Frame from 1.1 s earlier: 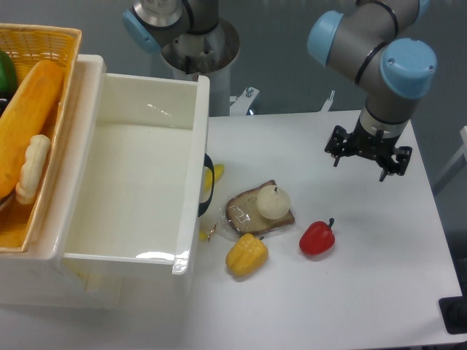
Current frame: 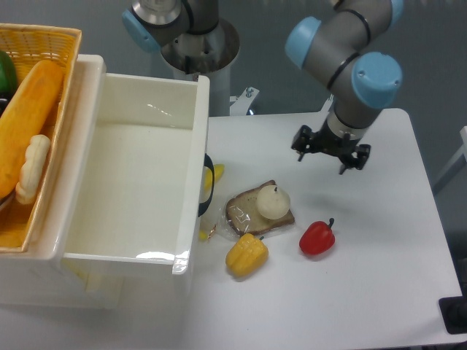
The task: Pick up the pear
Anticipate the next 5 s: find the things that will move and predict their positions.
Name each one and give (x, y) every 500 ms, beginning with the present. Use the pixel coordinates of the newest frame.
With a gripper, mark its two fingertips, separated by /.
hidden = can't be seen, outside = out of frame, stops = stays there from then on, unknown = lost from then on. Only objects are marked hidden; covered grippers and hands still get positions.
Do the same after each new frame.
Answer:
pale cream pear: (273, 203) (273, 203) (273, 203) (273, 203) (273, 203) (272, 202) (284, 202) (313, 201) (329, 183) (338, 180) (343, 188)
gripper: (339, 170)/(301, 158) (307, 174)/(270, 164) (296, 182)/(265, 175) (282, 186)/(264, 182) (283, 188)/(267, 185) (280, 190)/(272, 188) (280, 190)/(280, 190) (317, 187)/(317, 187) (334, 161)/(334, 161) (345, 160)/(345, 160) (349, 170)/(349, 170)

